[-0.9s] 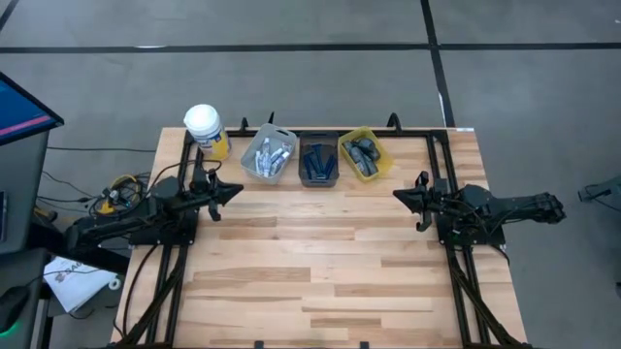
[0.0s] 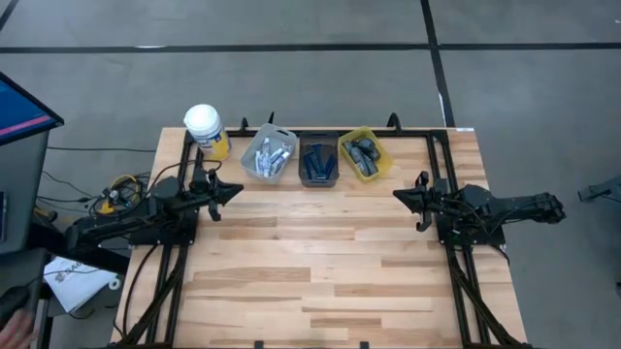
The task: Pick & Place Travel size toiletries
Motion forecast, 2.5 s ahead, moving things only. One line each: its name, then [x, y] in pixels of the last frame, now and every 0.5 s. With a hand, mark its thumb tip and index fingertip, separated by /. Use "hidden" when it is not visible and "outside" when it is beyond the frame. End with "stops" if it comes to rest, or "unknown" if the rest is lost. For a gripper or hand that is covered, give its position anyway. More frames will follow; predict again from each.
human hand: [0, 333]/[19, 311] [0, 320]/[12, 297] [0, 318]/[8, 296] [0, 320]/[6, 297] stops

